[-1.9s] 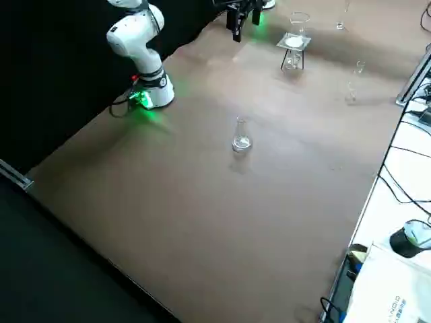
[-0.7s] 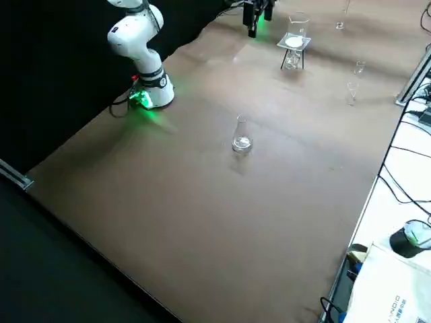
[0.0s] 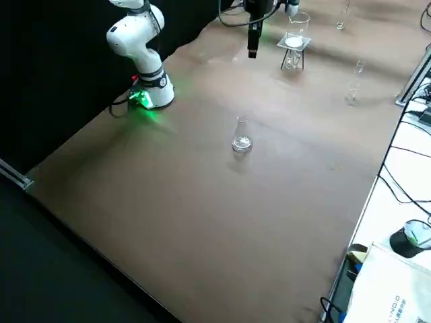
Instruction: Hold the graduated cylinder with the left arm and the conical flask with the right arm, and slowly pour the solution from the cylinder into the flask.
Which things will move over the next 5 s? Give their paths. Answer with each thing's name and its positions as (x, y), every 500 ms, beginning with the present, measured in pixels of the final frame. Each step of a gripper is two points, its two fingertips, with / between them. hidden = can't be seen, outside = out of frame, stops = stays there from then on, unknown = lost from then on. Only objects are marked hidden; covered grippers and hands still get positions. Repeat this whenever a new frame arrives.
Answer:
left gripper: (252, 57)/(257, 40) (246, 70)/(242, 55) (241, 82)/(228, 69) (243, 96)/(226, 84) (245, 109)/(226, 99) (248, 122)/(227, 114) (249, 123)/(229, 116) (250, 123)/(231, 117) (250, 123)/(234, 117) (249, 121)/(238, 117) (254, 117)/(244, 114)

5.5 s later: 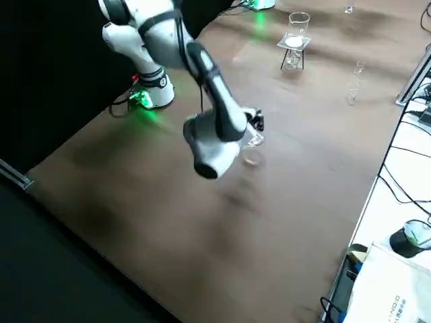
glass conical flask: (254, 131) (264, 101) (274, 72) (279, 46) (281, 27) (280, 17) (279, 7) (279, 2) stops
left gripper: (259, 113)/(250, 110) (272, 84)/(263, 81) (285, 56)/(277, 52) (294, 30)/(286, 26) (298, 15)/(289, 11) outside outside outside outside outside outside

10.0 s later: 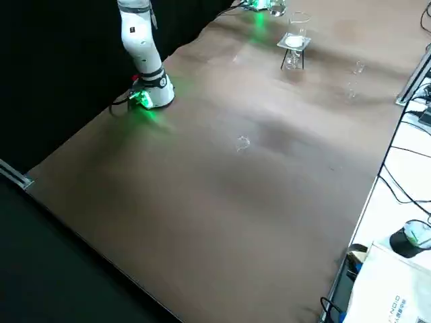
glass conical flask: (279, 3) (283, 6) (287, 9) (289, 13) (290, 16) (290, 18) (290, 18) (290, 18) (291, 17) (292, 15) (295, 12)
glass graduated cylinder: hidden hidden hidden (358, 0) (356, 1) (354, 3) (352, 6) (350, 9) stops
left gripper: outside outside (302, 4)/(292, 1) (302, 8)/(293, 5) (302, 13)/(293, 9) (301, 16)/(292, 12) (301, 16)/(292, 12) (300, 17)/(292, 13) (302, 14)/(293, 11) (304, 12)/(295, 8) (307, 7)/(298, 4)

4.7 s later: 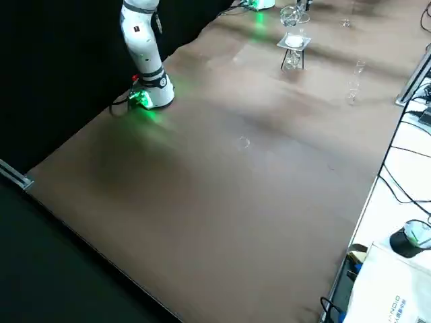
glass conical flask: (292, 14) (297, 11) (297, 32) (294, 65) (278, 89) (259, 112) (248, 127) (244, 132) (241, 135) stops
left gripper: (304, 11)/(296, 7) (308, 4)/(300, 2) (308, 21)/(299, 18) (306, 48)/(296, 45) (289, 72)/(279, 69) (267, 95)/(258, 92) (255, 111)/(245, 108) (250, 118)/(240, 114) (248, 120)/(238, 116) (251, 116)/(237, 111) (253, 112)/(237, 105)

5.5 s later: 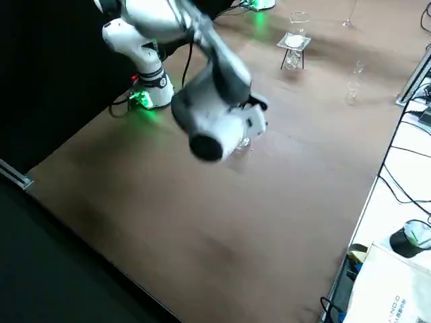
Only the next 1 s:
left gripper: (256, 108)/(236, 100) (268, 88)/(261, 77) (280, 68)/(286, 54)

